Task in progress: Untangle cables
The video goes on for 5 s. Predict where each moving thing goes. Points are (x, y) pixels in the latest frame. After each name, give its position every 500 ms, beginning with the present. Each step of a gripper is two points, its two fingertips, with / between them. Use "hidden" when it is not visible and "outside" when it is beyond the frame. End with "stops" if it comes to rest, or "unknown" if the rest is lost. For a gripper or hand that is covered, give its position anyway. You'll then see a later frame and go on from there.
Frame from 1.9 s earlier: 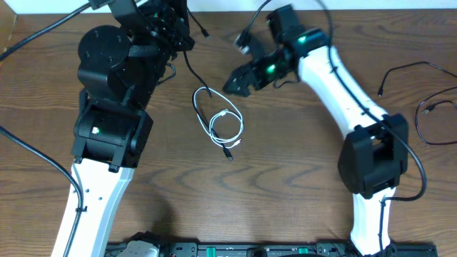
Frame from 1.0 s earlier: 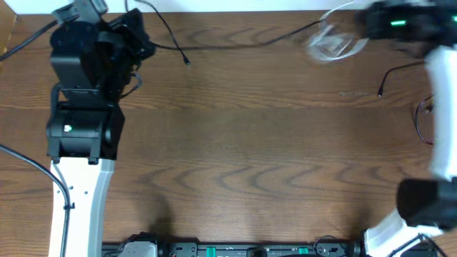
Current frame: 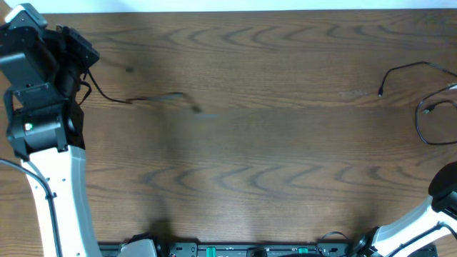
white cable: (453, 87) (441, 102) stops
black USB cable: (121, 94) (151, 88) (184, 87) (212, 77) (231, 73) (226, 76) (228, 78) (297, 71) (383, 61) (435, 67) (429, 80)
robot's left gripper: (76, 33)/(77, 32) (162, 30)/(163, 30) (198, 34)/(199, 33) outside outside outside outside (199, 50)/(200, 13) (191, 64)/(204, 33) (190, 66)/(205, 35) (177, 55)/(206, 39)
robot's right gripper: outside outside outside (315, 26)/(327, 22) (235, 50)/(244, 35) (251, 71)/(251, 49) (213, 78)/(212, 76) (286, 13)/(286, 13) outside outside (456, 4)/outside

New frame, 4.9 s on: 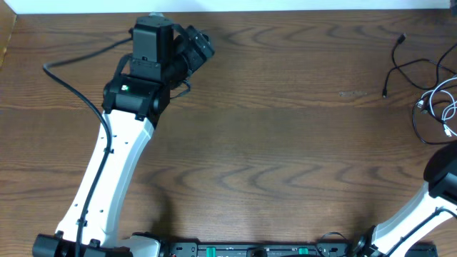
robot's left gripper: (183, 60)/(208, 38) (152, 42)/(191, 38) (147, 66)/(187, 62) (151, 91)/(189, 86) (151, 91)/(189, 86) (151, 91)/(189, 86) (151, 91)/(189, 86) (151, 91)/(189, 86) (151, 91)/(189, 86) (151, 91)/(189, 86) (129, 87)/(169, 80)
robot's right gripper: outside (456, 16)/outside (394, 35)/(432, 43) (391, 69)/(436, 73) (392, 73)/(440, 70) (349, 76)/(398, 59) (336, 127)/(380, 114) (336, 141)/(377, 134) (335, 146)/(375, 139) stops

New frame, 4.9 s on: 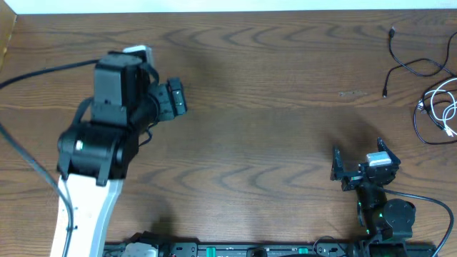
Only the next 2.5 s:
robot's left gripper: (141, 92)/(180, 86) (114, 117)/(151, 112) (123, 143)/(158, 138) (124, 148)/(159, 143) stops

